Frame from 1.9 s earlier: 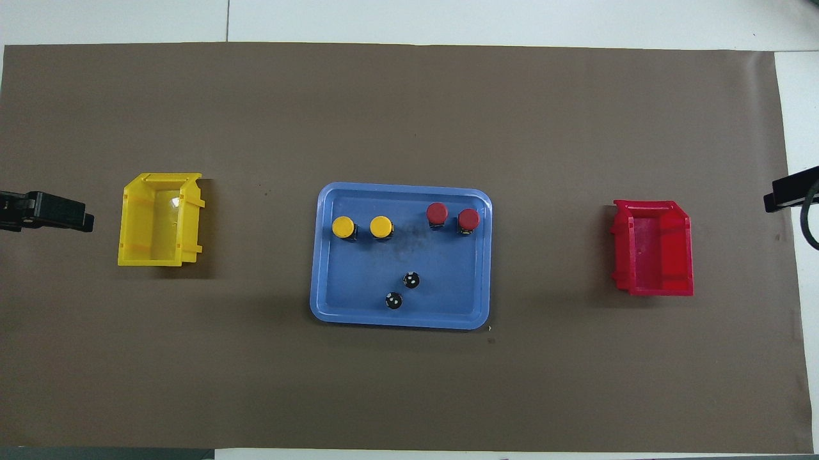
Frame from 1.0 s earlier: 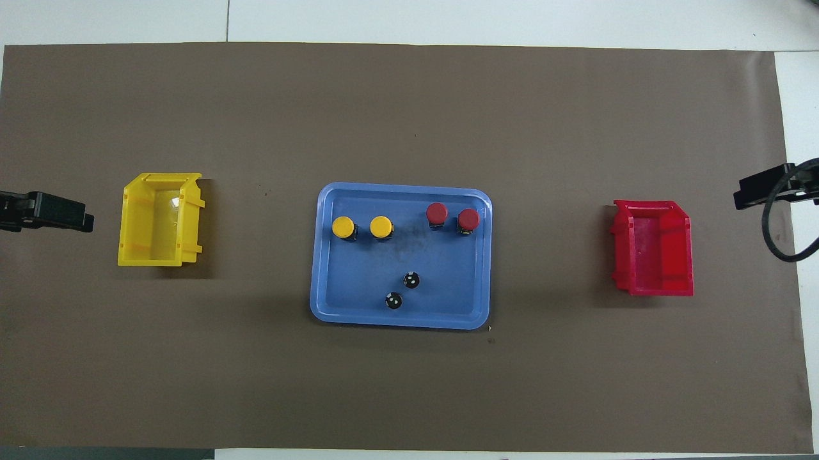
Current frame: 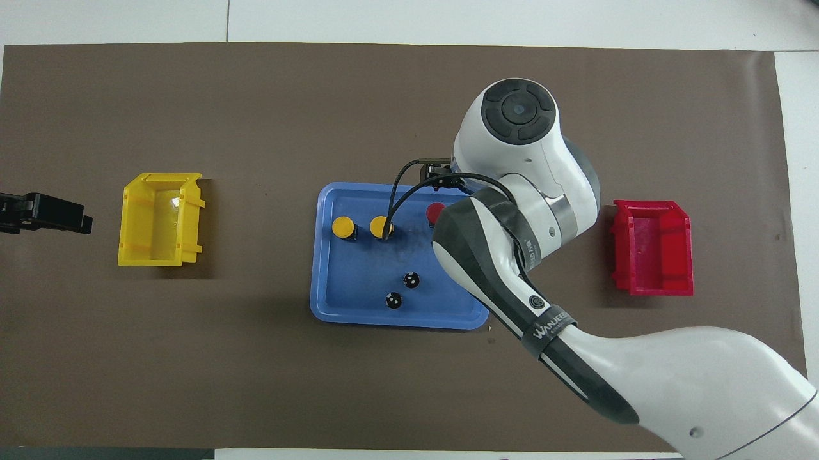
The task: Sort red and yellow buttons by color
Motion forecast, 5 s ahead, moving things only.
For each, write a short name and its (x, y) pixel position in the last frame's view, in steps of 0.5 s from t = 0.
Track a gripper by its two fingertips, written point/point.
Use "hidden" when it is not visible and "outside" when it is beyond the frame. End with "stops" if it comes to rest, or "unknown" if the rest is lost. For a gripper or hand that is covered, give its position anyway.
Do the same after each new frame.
red button: hidden hidden (468, 220) (468, 220) (468, 220) hidden (682, 231) (674, 248) (661, 256) (652, 255) (646, 249)
robot's left gripper: (83, 224)/(16, 225) (86, 226)/(19, 227) (89, 228)/(22, 229) (84, 232)/(18, 234) (84, 232)/(18, 234) (104, 216)/(40, 224) (280, 220)/(227, 232) (348, 227)/(303, 239) (353, 229)/(311, 239) (354, 224)/(313, 234) (355, 220)/(325, 228)
robot's right gripper: (489, 188)/(439, 184) (495, 198)/(449, 195) (498, 208)/(456, 205) (497, 216)/(456, 214) (487, 220)/(458, 219) (490, 208)/(471, 207) (688, 214)/(665, 217) (694, 243)/(674, 247) (678, 252)/(659, 255) (669, 254)/(651, 256) (657, 253)/(638, 256)

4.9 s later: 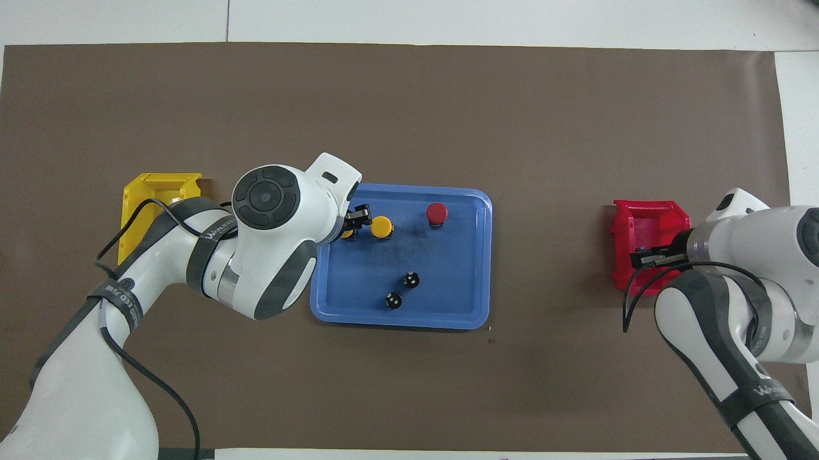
red button: (436, 215) (436, 215) (436, 215) (436, 215) hidden hidden hidden hidden (491, 184) (665, 189) (662, 209)
yellow button: (344, 227) (341, 224) (263, 212) (153, 198) (139, 221) (156, 233) (159, 233) (159, 233) hidden hidden hidden
robot's left gripper: (357, 220)/(321, 230) (349, 216)/(329, 221) (267, 200)/(244, 205) (156, 187)/(132, 191) (142, 212)/(118, 216) (163, 224)/(141, 227) (172, 223)/(138, 228) (151, 207)/(111, 213) (278, 214)/(231, 225) (367, 230)/(324, 244) (395, 214)/(355, 227)
robot's right gripper: (658, 253)/(640, 257) (667, 245)/(638, 250) (687, 230)/(652, 237) (592, 194)/(553, 196) (448, 180)/(410, 182) (451, 184)/(414, 186) (452, 200)/(419, 202) (452, 210)/(424, 211) (479, 184)/(460, 185) (697, 179)/(675, 182) (670, 206)/(652, 209)

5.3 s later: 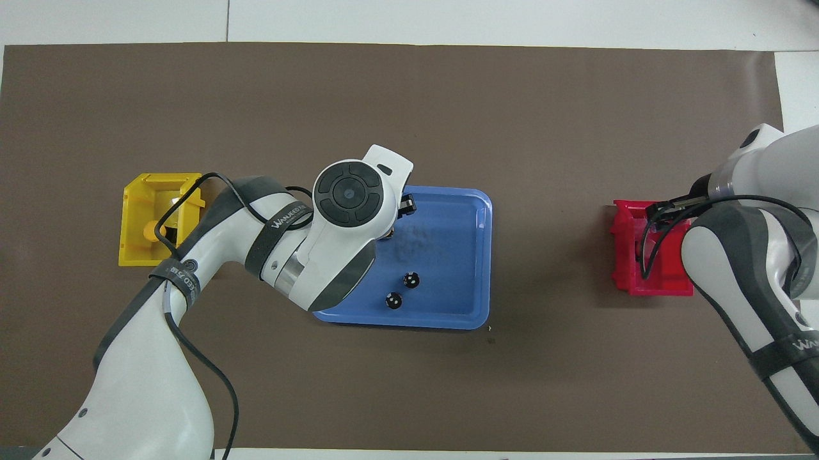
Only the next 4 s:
yellow button: (381, 227) hidden hidden (310, 210) (180, 177) (142, 179) (152, 191) (158, 196) (160, 197)
robot's left gripper: (393, 212)/(357, 224) (391, 215)/(361, 225) (387, 221)/(367, 228) (314, 196)/(292, 203) (181, 164)/(156, 169) (143, 167)/(120, 170) (152, 180)/(130, 183) (164, 187)/(143, 190) (163, 186)/(130, 189)
robot's right gripper: (676, 212)/(657, 215) (674, 218)/(656, 221) (664, 220)/(647, 223) (670, 216)/(641, 221) (697, 200)/(658, 206) (777, 179)/(715, 188) outside/(759, 190) outside/(770, 198) outside/(775, 204)

